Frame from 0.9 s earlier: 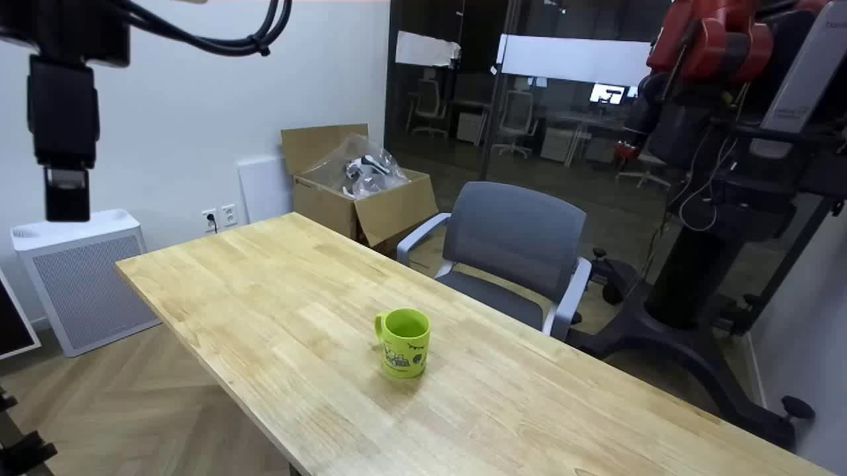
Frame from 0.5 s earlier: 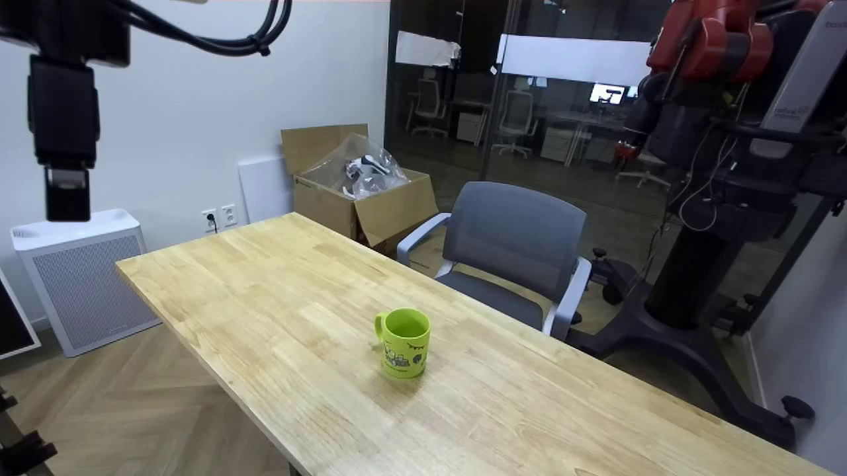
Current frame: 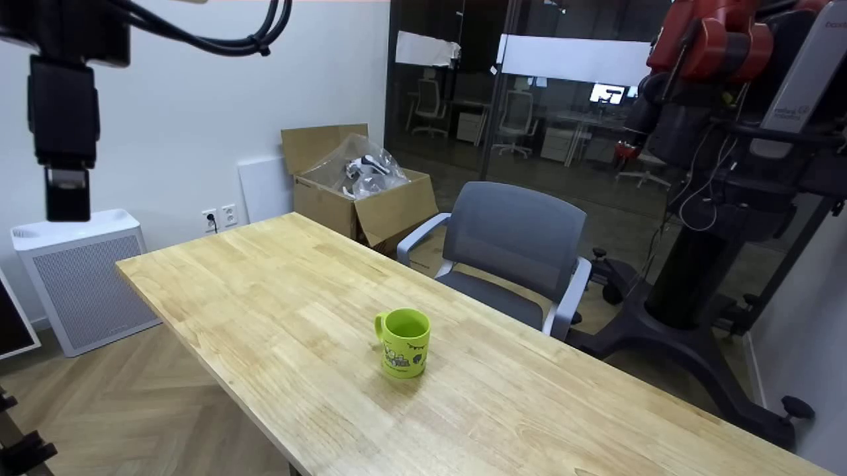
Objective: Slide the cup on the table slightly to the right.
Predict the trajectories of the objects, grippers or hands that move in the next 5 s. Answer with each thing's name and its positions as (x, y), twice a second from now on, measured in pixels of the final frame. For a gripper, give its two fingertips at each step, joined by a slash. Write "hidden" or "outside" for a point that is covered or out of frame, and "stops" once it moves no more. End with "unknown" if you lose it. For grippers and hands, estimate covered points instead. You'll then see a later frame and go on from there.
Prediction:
gripper: (73, 215)/(72, 192) (254, 206)/(240, 178) (350, 261)/(324, 230) (368, 283)/(338, 255) (414, 286)/(370, 261) (437, 321)/(393, 293) (461, 344)/(418, 318) (458, 342)/(415, 319) (452, 354)/(410, 333) (443, 359)/(409, 342) (429, 357)/(417, 351)

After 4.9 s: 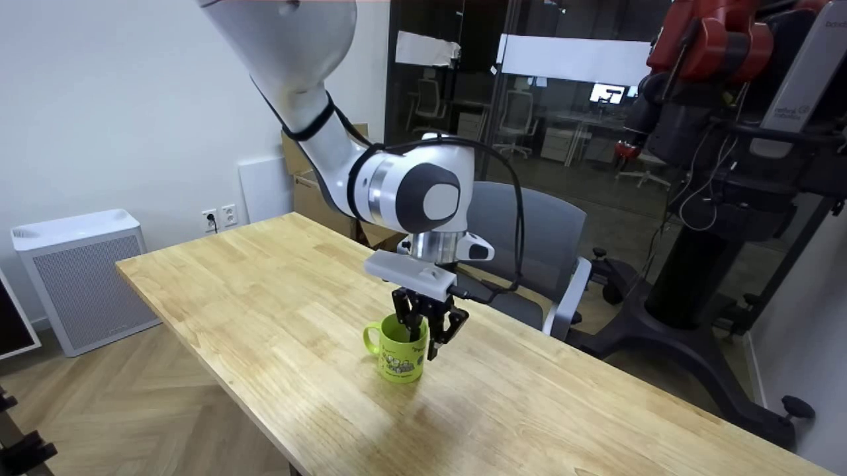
green printed mug: (400, 349) (398, 352) (402, 347) (406, 343) (433, 349) (461, 356) (471, 360) (465, 358) (459, 356) stops
gripper: (432, 357)/(414, 348) (424, 353)/(419, 351) (423, 352)/(419, 350) (424, 351)/(420, 347) (444, 354)/(442, 350) (466, 368)/(466, 364) (469, 371)/(470, 366) (466, 370)/(467, 366) (456, 367)/(457, 363) (454, 368)/(455, 363) (450, 375)/(453, 355)

